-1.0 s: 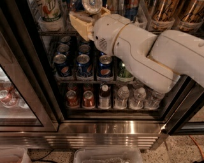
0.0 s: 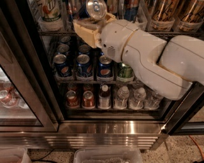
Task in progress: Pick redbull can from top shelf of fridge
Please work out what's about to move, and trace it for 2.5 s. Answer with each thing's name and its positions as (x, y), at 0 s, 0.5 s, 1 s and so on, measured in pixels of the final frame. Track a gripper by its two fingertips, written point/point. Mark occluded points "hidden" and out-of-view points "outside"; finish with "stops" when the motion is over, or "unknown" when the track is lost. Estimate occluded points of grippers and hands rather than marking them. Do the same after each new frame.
blue and silver Red Bull can: (89, 14) (92, 25) (96, 35) (96, 45) (91, 59) (87, 67)
robot gripper: (74, 22)/(91, 11) (77, 34)/(93, 22) (82, 44)/(97, 31) (83, 55)/(97, 41) (77, 70)/(90, 52) (72, 80)/(85, 60)

